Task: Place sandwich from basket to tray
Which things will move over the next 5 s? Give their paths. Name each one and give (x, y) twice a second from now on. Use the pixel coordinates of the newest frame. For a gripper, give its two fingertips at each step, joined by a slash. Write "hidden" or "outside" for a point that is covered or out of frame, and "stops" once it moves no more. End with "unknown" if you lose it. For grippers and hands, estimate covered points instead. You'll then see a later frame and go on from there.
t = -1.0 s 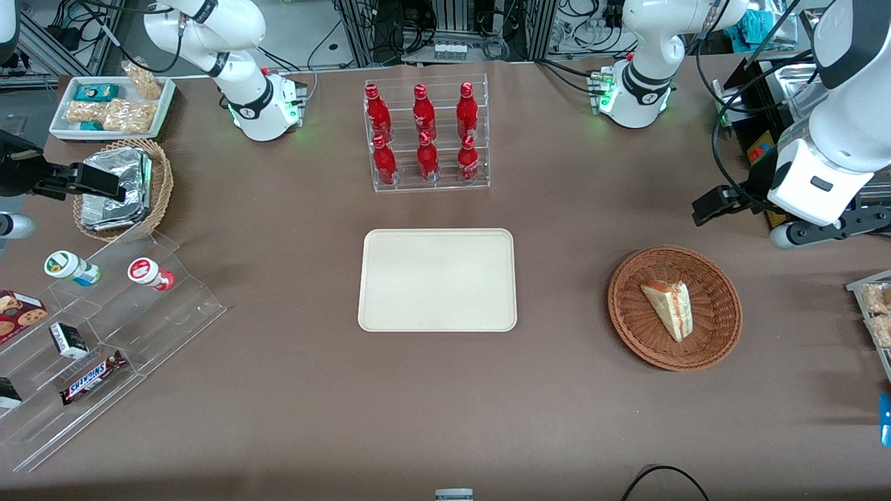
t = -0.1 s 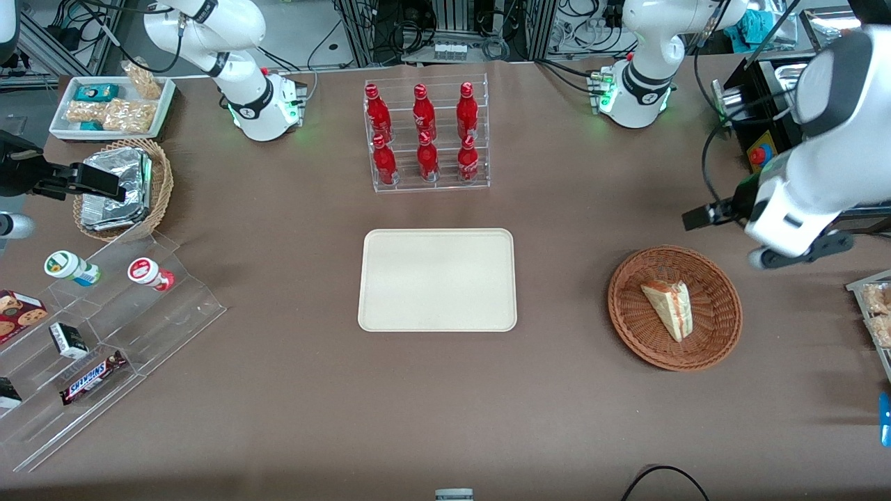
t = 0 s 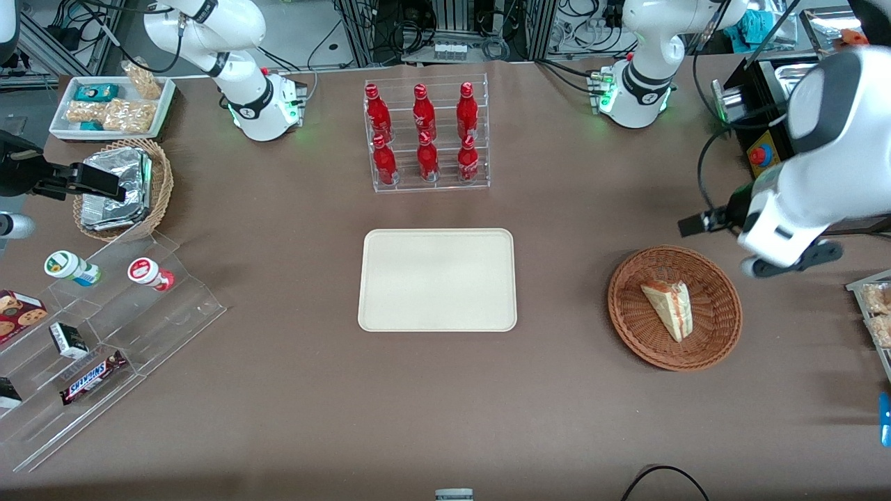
triangular sandwich: (671, 306) (671, 306) (671, 306) (671, 306) (671, 306) (674, 306) (664, 304) (601, 295) (537, 287) (497, 280) (466, 274)
gripper: (683, 231)/(731, 219) (650, 292)/(685, 276) (651, 299)/(682, 280) (662, 300)/(692, 280) (661, 297)/(689, 277) (664, 294)/(679, 282) (679, 294)/(683, 290) (646, 294)/(652, 291) (548, 269)/(554, 267) (475, 252)/(484, 251) (451, 249)/(461, 247)

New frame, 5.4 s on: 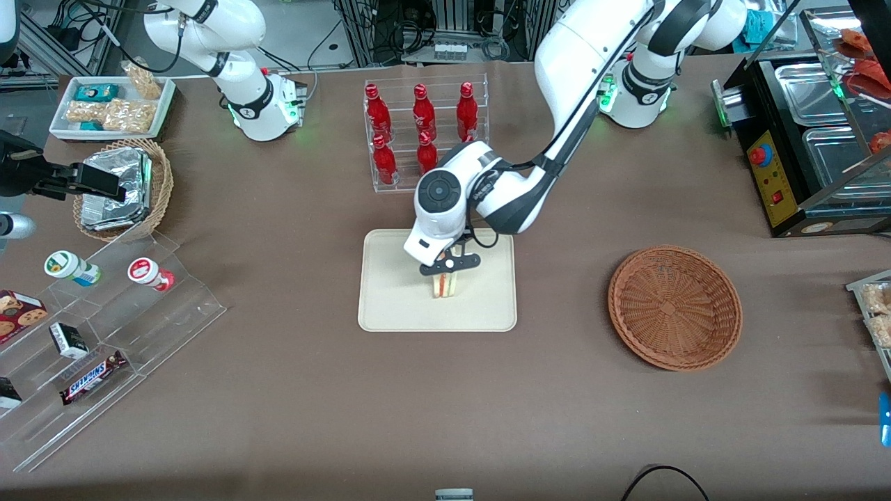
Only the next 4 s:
gripper: (440, 248)/(449, 246) (437, 251)/(450, 248) (428, 262)/(465, 252) (510, 265)/(551, 245) (675, 216)/(727, 204) (727, 208)/(783, 201) (739, 196)/(794, 187) (717, 196)/(769, 189) (732, 193)/(786, 184)

